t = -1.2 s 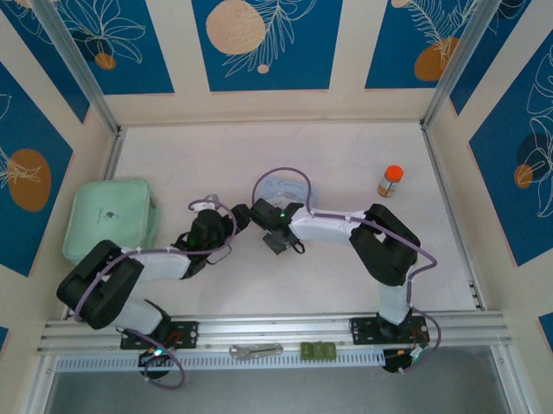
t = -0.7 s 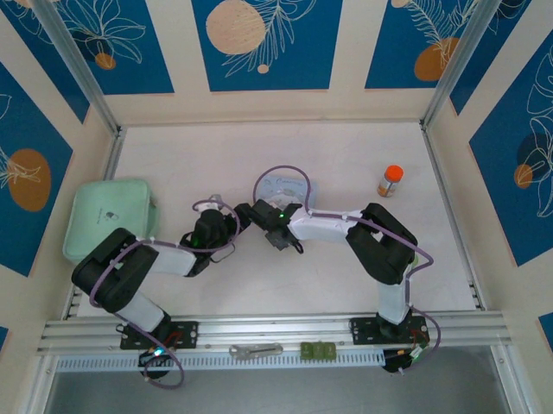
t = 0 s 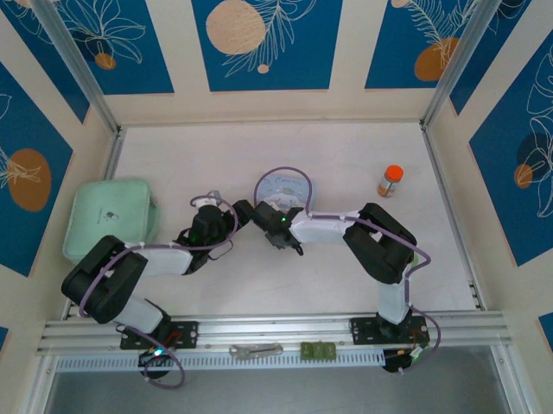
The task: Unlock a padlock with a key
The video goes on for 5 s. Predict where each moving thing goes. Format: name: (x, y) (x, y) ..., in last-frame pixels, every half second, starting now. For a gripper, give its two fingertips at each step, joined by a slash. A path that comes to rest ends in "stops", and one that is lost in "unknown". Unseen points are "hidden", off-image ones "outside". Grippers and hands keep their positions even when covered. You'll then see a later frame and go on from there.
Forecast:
left gripper: (261, 209)/(255, 201) (260, 208)/(254, 200) (260, 208)/(254, 199) (261, 208)/(255, 199) (262, 208)/(255, 199) (262, 208)/(255, 199) (266, 212)/(260, 204) (272, 213)/(266, 205) (274, 214)/(269, 207) stops
right gripper: (276, 235)/(280, 229) (276, 235)/(280, 230) (276, 235)/(281, 229) (276, 232)/(280, 227) (276, 230)/(280, 224) (274, 226)/(279, 221) (273, 223)/(277, 218) (274, 223)/(278, 217) (274, 223)/(279, 217) (276, 223)/(279, 217) (285, 217)/(282, 208)

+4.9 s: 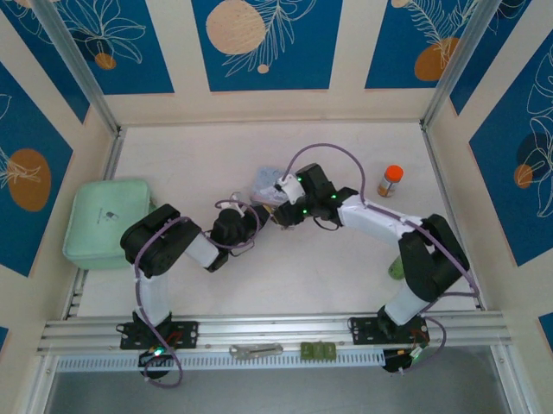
small black padlock: (274, 216) (274, 216) (268, 226) (263, 236) (257, 243) (250, 246) (244, 250) stops
silver keys on a ring: (286, 227) (285, 227) (280, 236) (274, 245) (266, 252) (253, 258) (240, 263) stops
left gripper: (274, 214)/(270, 208) (273, 215)/(270, 209) (267, 224)/(265, 218) (262, 233)/(260, 227) (255, 241)/(255, 234) (248, 246)/(250, 239) (240, 250)/(245, 244) (235, 238)/(240, 231) (219, 216)/(213, 203) (201, 209)/(170, 203) (193, 205)/(146, 205)
right gripper: (280, 223)/(276, 214) (303, 193)/(305, 184) (302, 194)/(304, 185) (301, 195)/(302, 186) (300, 196)/(301, 187) (299, 197)/(301, 188) (299, 198)/(301, 189) (302, 198)/(304, 188) (320, 197)/(322, 187) (337, 200)/(339, 190) (349, 203)/(351, 193)

